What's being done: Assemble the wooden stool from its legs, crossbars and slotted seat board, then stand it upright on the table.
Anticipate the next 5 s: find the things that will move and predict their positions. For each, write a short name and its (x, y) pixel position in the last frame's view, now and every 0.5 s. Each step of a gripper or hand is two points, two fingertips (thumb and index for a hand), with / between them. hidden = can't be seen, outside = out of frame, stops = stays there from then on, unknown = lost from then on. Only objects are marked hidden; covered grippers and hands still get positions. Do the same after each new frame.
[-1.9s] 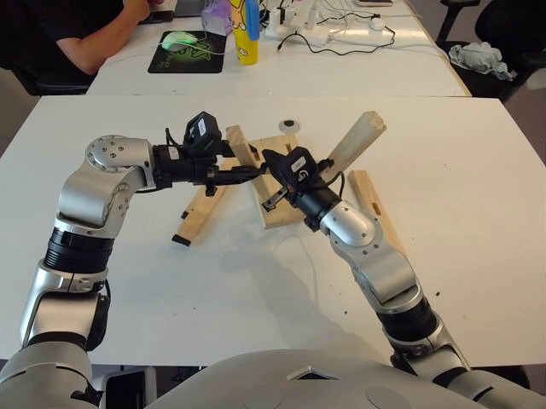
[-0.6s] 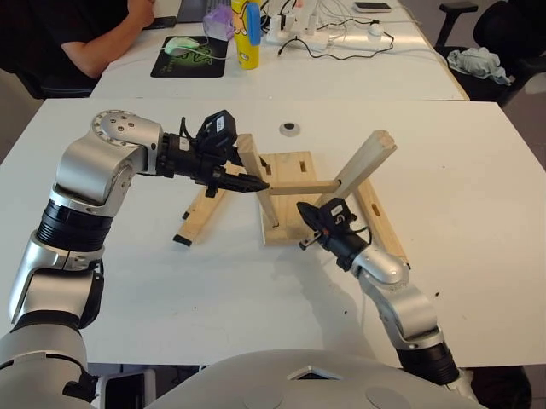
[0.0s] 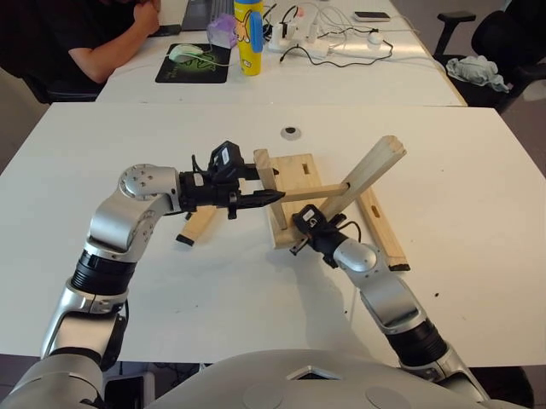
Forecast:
slotted wooden seat board: (296, 199) (295, 196) (290, 192) (288, 191) (288, 191) (288, 191) (286, 190) (289, 189) (292, 186) (290, 177) (289, 175)
H-shaped wooden leg frame: (322, 187) (322, 182) (314, 178) (311, 176) (311, 176) (311, 176) (309, 176) (314, 176) (315, 174) (306, 166) (304, 164)
left gripper: (286, 194)/(279, 172) (289, 189)/(280, 167) (260, 177)/(244, 148) (239, 0)/(218, 0) (252, 0)/(239, 0) (299, 87)/(294, 83) (303, 102)/(298, 98) (265, 88)/(259, 85) (202, 54)/(196, 51) (202, 79)/(196, 78) (194, 122)/(189, 121)
right gripper: (292, 217)/(295, 214) (292, 213)/(296, 210) (286, 209)/(290, 205) (282, 202)/(286, 199) (282, 202)/(285, 199) (281, 202)/(284, 199) (280, 202)/(283, 199) (283, 203)/(286, 201) (289, 242)/(291, 239) (268, 228)/(271, 225) (324, 183)/(328, 181)
person's hand: (152, 3)/(158, 6) (148, 5)/(153, 7) (141, 5)/(146, 8) outside (138, 6)/(145, 8) (139, 6)/(145, 9) (139, 7)/(146, 9) (142, 1)/(149, 5) stops

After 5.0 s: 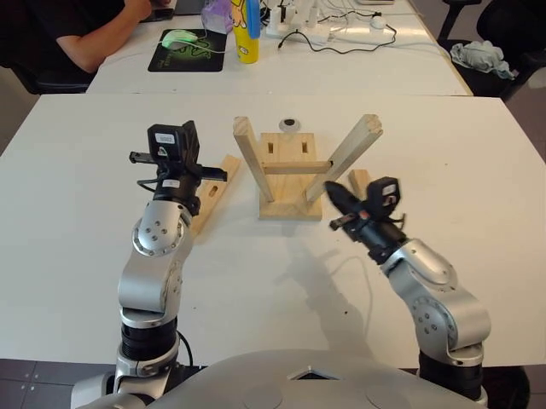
slotted wooden seat board: (289, 175) (289, 175) (287, 175) (284, 175) (281, 176) (277, 178) (276, 183) (286, 192) (294, 199) (299, 203) (303, 207)
H-shaped wooden leg frame: (304, 164) (304, 164) (299, 164) (293, 164) (284, 165) (274, 167) (262, 170) (256, 170) (254, 166) (252, 160) (259, 155)
left gripper: (194, 122)/(189, 121) (208, 118)/(203, 117) (215, 149)/(211, 148) (221, 190)/(218, 187) (231, 210)/(228, 207) (242, 225)/(240, 222) (241, 223)/(240, 220) (243, 222)/(241, 218) (244, 218)/(243, 215) (245, 208)/(243, 205) (227, 194)/(225, 190)
right gripper: (324, 183)/(328, 181) (391, 135)/(396, 133) (380, 141)/(384, 139) (349, 161)/(352, 157) (321, 165)/(324, 162) (294, 167)/(296, 164) (285, 179)/(288, 176) (269, 190)/(271, 186) (256, 195)/(258, 192) (258, 193)/(259, 190) (282, 187)/(284, 184)

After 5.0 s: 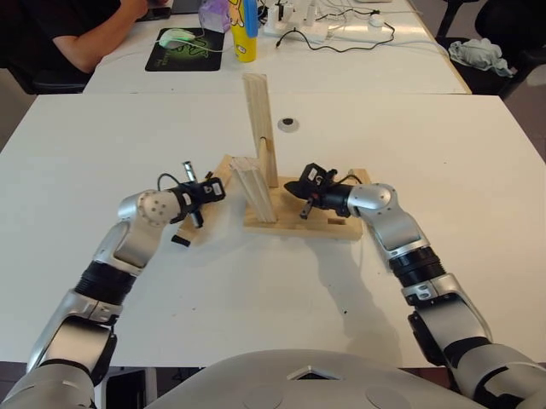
slotted wooden seat board: (303, 207) (303, 207) (303, 207) (297, 212) (284, 220) (284, 217) (284, 213) (282, 209) stops
H-shaped wooden leg frame: (259, 154) (259, 154) (260, 154) (263, 146) (278, 142) (288, 139) (294, 135) stops
left gripper: (225, 193)/(224, 189) (223, 216)/(222, 214) (255, 238)/(254, 234) (254, 221)/(253, 218) (253, 204)/(252, 201) (257, 198)/(257, 194) (263, 189)/(262, 186) (251, 178)/(248, 173) (191, 183)/(184, 175) (201, 203)/(193, 194) (208, 204)/(195, 192)
right gripper: (284, 187)/(286, 183) (326, 167)/(328, 164) (326, 175)/(327, 171) (319, 190)/(322, 187) (313, 211)/(314, 208) (314, 207)/(316, 204) (315, 199)/(317, 196) (315, 195)/(317, 192) (314, 209)/(316, 207) (309, 209)/(310, 206) (307, 211)/(308, 207)

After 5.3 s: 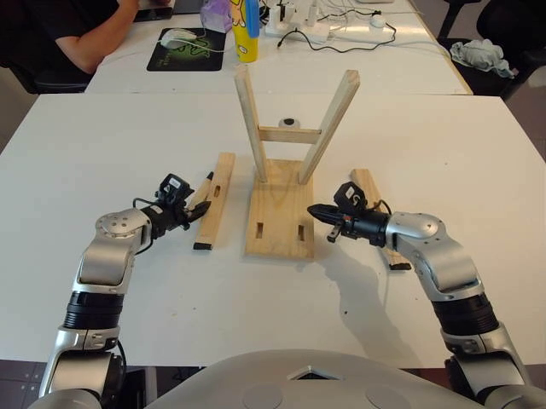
short wooden crossbar with black ends: (200, 195) (200, 193) (188, 175) (176, 157) (190, 152) (241, 151) (249, 162) (255, 170) (261, 175) (313, 174) (382, 166)
left gripper: (211, 202)/(195, 189) (200, 195)/(182, 187) (190, 183)/(173, 176) (180, 170)/(164, 166) (185, 173)/(170, 158) (236, 175)/(221, 162) (246, 182)/(231, 170) (254, 187)/(240, 177) (243, 167)/(220, 155) (190, 131)/(161, 123) (185, 130)/(157, 127)
right gripper: (307, 210)/(309, 207) (308, 210)/(310, 208) (306, 206)/(308, 204) (304, 202)/(306, 199) (281, 176)/(288, 171) (260, 158)/(270, 156) (264, 145)/(272, 141) (266, 134)/(274, 129) (270, 145)/(277, 138) (324, 148)/(331, 140) (396, 142)/(405, 134)

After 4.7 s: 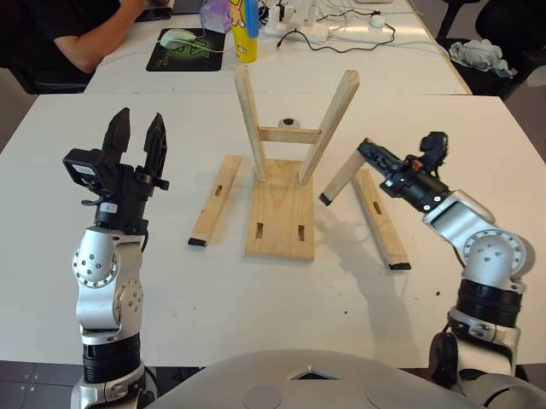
slotted wooden leg with black tip: (380, 219) (380, 219) (380, 219) (380, 219) (378, 219) (379, 220) (366, 211) stops
short wooden crossbar with black ends: (346, 173) (406, 162) (402, 178) (403, 184) (400, 186) (395, 193) (380, 183) stops
left gripper: (159, 112)/(128, 107) (202, 142)/(176, 141) (207, 151)/(182, 149) (210, 153)/(184, 151) (210, 156)/(184, 153) (217, 152)/(192, 147) (220, 145)/(196, 140) (222, 145)/(198, 140) (222, 149)/(198, 145) (232, 145)/(207, 143) (232, 145)/(207, 144)
right gripper: (358, 147)/(367, 139) (421, 139)/(431, 131) (415, 156)/(424, 148) (416, 163)/(426, 156) (411, 166)/(421, 159) (403, 177)/(412, 171) (386, 164)/(396, 161) (371, 162)/(391, 158) (399, 83)/(415, 80) (401, 74)/(406, 73) (407, 63)/(412, 61)
person's hand: (136, 0)/(142, 0) (141, 0)/(147, 2) (142, 0)/(148, 2) (145, 0)/(152, 3) (146, 0)/(153, 4) (148, 0)/(154, 4) (135, 0)/(141, 1) stops

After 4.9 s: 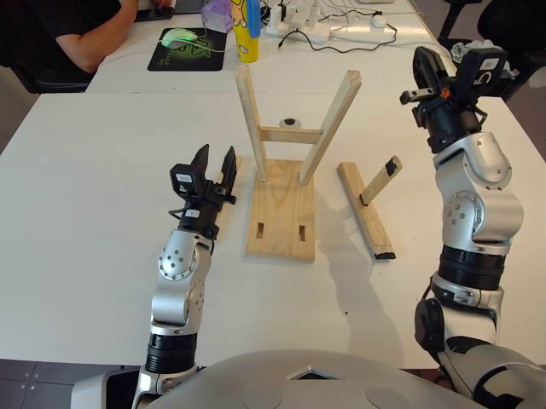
slotted wooden leg with black tip: (366, 210) (365, 210) (365, 210) (363, 210) (365, 210) (365, 210) (365, 210) (366, 208) (383, 203) (402, 212) (340, 223)
short wooden crossbar with black ends: (381, 181) (378, 181) (380, 181) (377, 182) (381, 182) (380, 182) (380, 182) (381, 181) (409, 172) (442, 168) (382, 181)
left gripper: (233, 146)/(208, 144) (228, 144)/(203, 142) (230, 144)/(206, 142) (231, 141)/(206, 139) (229, 141)/(205, 139) (217, 150)/(192, 149) (219, 150)/(195, 148) (224, 156)/(200, 153) (257, 175)/(232, 170) (289, 194)/(273, 193) (312, 193)/(293, 193)
right gripper: (416, 49)/(421, 47) (372, 122)/(376, 119) (431, 43)/(438, 39) (374, 124)/(378, 122) (416, 100)/(421, 97) (401, 218)/(408, 216) (369, 219)/(388, 216) (361, 222)/(383, 217) (385, 222)/(405, 215) (422, 239)/(432, 225) (365, 257)/(371, 239)
person's hand: (131, 0)/(136, 0) (131, 0)/(137, 0) (131, 0)/(137, 0) (133, 0)/(139, 2) (137, 0)/(143, 3) (140, 0)/(146, 4) (143, 1)/(149, 7) (147, 3)/(153, 11) (149, 6)/(155, 15) stops

